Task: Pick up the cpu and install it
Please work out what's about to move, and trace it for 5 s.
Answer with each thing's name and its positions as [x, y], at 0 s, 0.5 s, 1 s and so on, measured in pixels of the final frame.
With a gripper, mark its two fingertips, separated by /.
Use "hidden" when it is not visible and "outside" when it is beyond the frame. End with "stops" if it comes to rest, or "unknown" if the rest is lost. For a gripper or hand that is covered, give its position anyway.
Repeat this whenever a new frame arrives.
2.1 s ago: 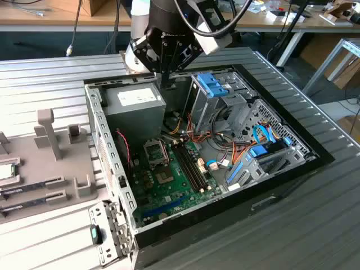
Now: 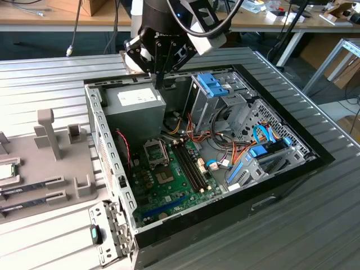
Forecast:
gripper: [157, 85]/[157, 86] [157, 86]/[156, 86] [156, 86]/[156, 86] [156, 86]/[155, 86] [155, 86]/[154, 86] [154, 86]/[154, 86] [153, 86]/[153, 86] [152, 86]/[152, 86] [151, 86]/[151, 86] stops

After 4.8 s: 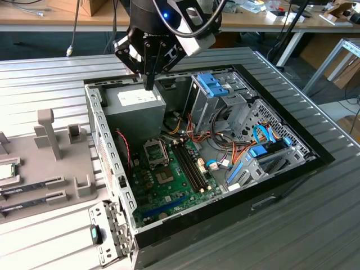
gripper: [149, 87]/[148, 87] [148, 87]/[147, 87] [146, 87]/[146, 87] [145, 87]/[145, 87] [143, 87]/[143, 87] [142, 87]/[142, 87] [141, 88]/[141, 88] [139, 88]/[139, 88] [138, 88]/[138, 88] [136, 88]/[136, 88] [135, 88]/[134, 88]

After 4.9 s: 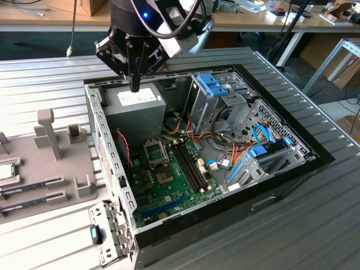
gripper: [135, 88]/[135, 88] [133, 88]/[133, 88] [131, 89]/[131, 89] [129, 89]/[129, 89] [128, 89]/[127, 89] [127, 89]/[126, 89] [125, 90]/[125, 90] [124, 90]/[124, 90] [123, 90]/[122, 90] [121, 90]/[121, 90] [119, 90]/[119, 90]

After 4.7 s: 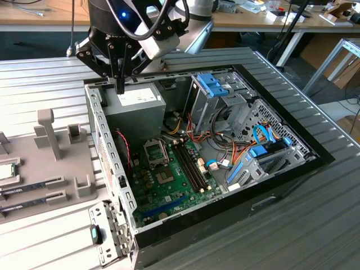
gripper: [120, 90]/[120, 90] [119, 90]/[118, 90] [117, 91]/[116, 91] [115, 91]/[115, 91] [114, 91]/[113, 91] [112, 91]/[111, 91] [109, 92]/[109, 92] [107, 92]/[107, 92] [105, 92]/[105, 92] [104, 92]/[103, 92] [102, 92]/[101, 93]

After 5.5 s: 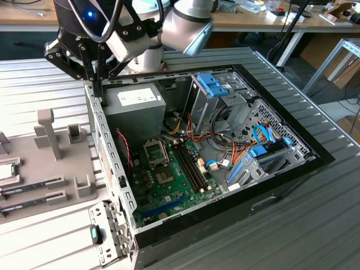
gripper: [98, 93]/[98, 93] [96, 93]/[95, 93] [93, 94]/[92, 94] [90, 94]/[89, 94] [87, 94]/[87, 94] [85, 95]/[84, 95] [83, 95]/[82, 95] [80, 95]/[80, 95] [77, 96]/[77, 96] [75, 96]/[74, 96] [72, 96]/[71, 96]

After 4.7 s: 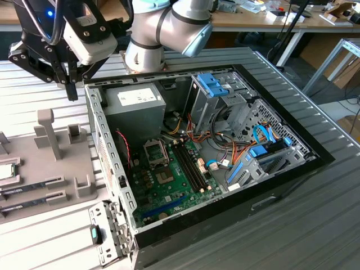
gripper: [74, 96]/[73, 96] [70, 97]/[70, 97] [67, 97]/[66, 97] [64, 98]/[64, 98] [60, 98]/[60, 98] [57, 99]/[57, 99] [54, 99]/[54, 100] [52, 100]/[51, 100] [50, 100]/[49, 100] [46, 101]/[46, 101] [44, 101]/[44, 102]

